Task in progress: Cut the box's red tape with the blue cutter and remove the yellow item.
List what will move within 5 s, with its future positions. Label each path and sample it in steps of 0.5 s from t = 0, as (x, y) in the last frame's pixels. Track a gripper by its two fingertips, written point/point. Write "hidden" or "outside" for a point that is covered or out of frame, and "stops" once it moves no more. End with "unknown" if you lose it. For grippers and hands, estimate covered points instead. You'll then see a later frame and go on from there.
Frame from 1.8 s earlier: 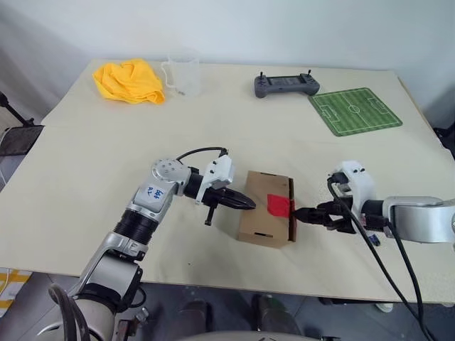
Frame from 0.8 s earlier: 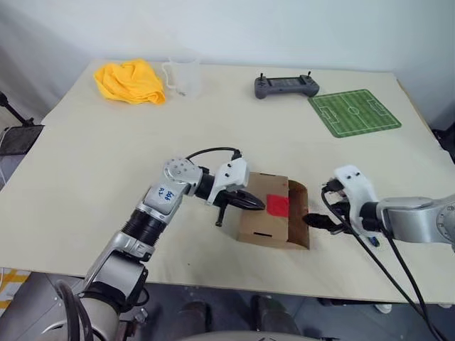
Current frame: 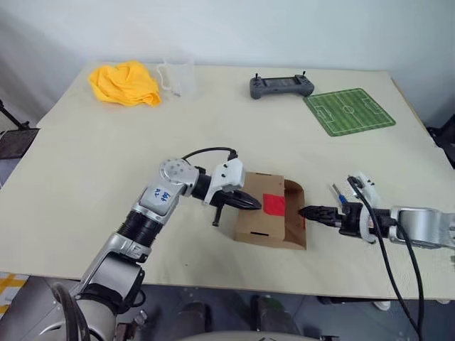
cardboard box with red tape: (271, 211) (271, 211) (271, 211) (271, 211) (275, 210) (283, 207) (286, 204) (284, 204) (285, 200) (289, 195) (288, 190)
left gripper: (261, 208)/(261, 205) (259, 209)/(259, 206) (258, 210)/(258, 207) (258, 210)/(258, 207) (258, 209)/(258, 206) (257, 206)/(257, 203) (255, 207)/(255, 204) (249, 211)/(249, 207) (248, 211)/(248, 208) (250, 208)/(250, 205) (250, 206)/(250, 203)
right gripper: (299, 213)/(299, 210) (288, 215)/(288, 212) (292, 214)/(292, 212) (289, 213)/(289, 210) (290, 211)/(290, 209) (301, 209)/(301, 207) (306, 204)/(306, 202) (302, 198)/(302, 196) (303, 193)/(304, 191) (308, 190)/(309, 188) (306, 184)/(307, 182)

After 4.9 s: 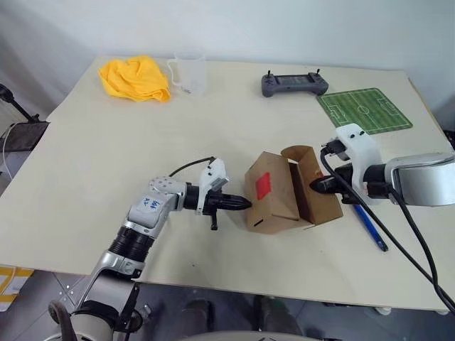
cardboard box with red tape: (291, 190) (279, 188) (268, 186) (267, 187) (269, 186) (273, 186) (270, 184) (268, 184) (273, 191) (275, 195) (279, 190)
left gripper: (252, 206)/(252, 203) (243, 206)/(243, 204) (234, 207)/(234, 204) (227, 205)/(227, 202) (213, 199)/(213, 196) (253, 188)/(253, 185) (248, 191)/(248, 189) (229, 199)/(229, 196) (218, 207)/(218, 204) (212, 206)/(210, 197) (186, 213)/(179, 192)
right gripper: (309, 186)/(310, 184) (293, 177)/(294, 175) (281, 171)/(282, 169) (283, 172)/(284, 169) (288, 172)/(289, 169) (292, 172)/(293, 169) (290, 167)/(291, 164) (290, 164)/(292, 161) (304, 174)/(304, 171) (304, 178)/(314, 168) (307, 175)/(330, 148)

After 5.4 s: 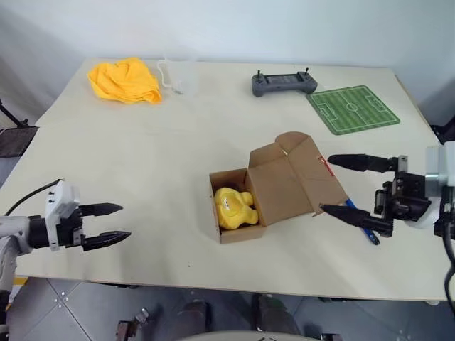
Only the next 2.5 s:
yellow plush toy: (239, 209) (239, 209) (242, 207) (248, 205) (268, 139) (147, 183)
left gripper: (132, 233)/(123, 207) (159, 197)/(150, 166) (220, 209)/(221, 182) (247, 209)/(250, 192) (264, 141)/(262, 133) (144, 186)/(139, 178)
right gripper: (319, 206)/(327, 159) (313, 235)/(314, 181) (313, 230)/(321, 180) (311, 238)/(325, 191) (304, 215)/(324, 170) (259, 234)/(265, 185)

